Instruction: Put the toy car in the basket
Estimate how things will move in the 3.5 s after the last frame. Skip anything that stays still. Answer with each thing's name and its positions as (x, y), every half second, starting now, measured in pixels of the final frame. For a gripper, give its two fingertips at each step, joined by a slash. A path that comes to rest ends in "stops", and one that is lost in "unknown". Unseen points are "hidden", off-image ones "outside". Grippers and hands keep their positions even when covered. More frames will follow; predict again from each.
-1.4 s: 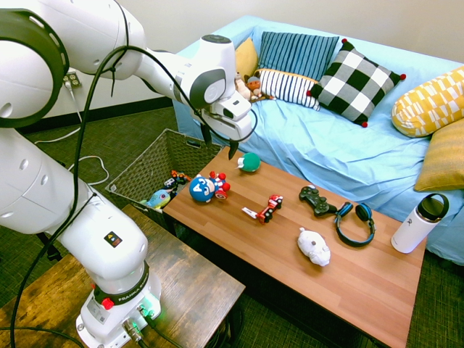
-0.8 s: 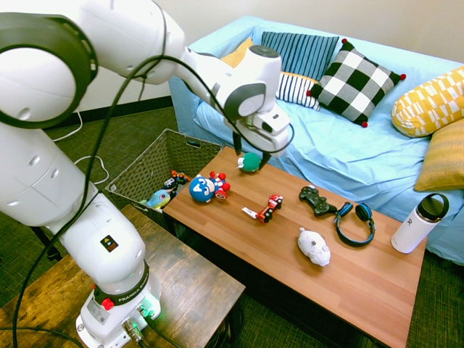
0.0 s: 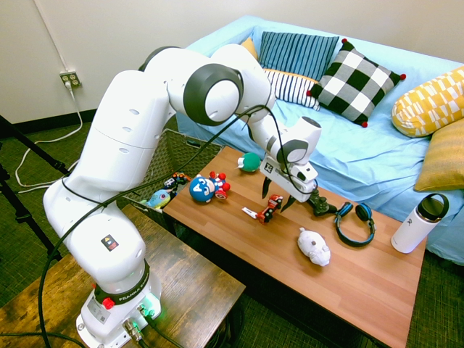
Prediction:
red toy car: (266, 210) (266, 209) (266, 208) (266, 206) (242, 181) (180, 155) (156, 166) (169, 195)
gripper: (282, 211)/(266, 198) (277, 215)/(261, 203) (275, 215)/(263, 206) (273, 211)/(267, 207) (263, 188)/(259, 185) (173, 147)/(169, 146) (163, 145)/(160, 144) (174, 136)/(166, 133)

